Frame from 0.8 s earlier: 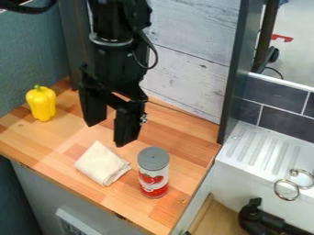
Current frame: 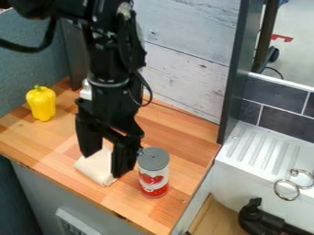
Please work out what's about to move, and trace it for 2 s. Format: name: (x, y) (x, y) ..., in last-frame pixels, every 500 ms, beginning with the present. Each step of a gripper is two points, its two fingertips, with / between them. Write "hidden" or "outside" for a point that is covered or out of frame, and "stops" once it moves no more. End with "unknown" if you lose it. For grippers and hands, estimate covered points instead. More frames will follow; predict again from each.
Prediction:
tomato can: (154, 173) (154, 173) (154, 172) (157, 151) (162, 124)
black robot gripper: (91, 154)/(122, 175) (108, 181)/(137, 200) (115, 177)/(144, 196) (127, 158)/(154, 171) (136, 129)/(161, 139)

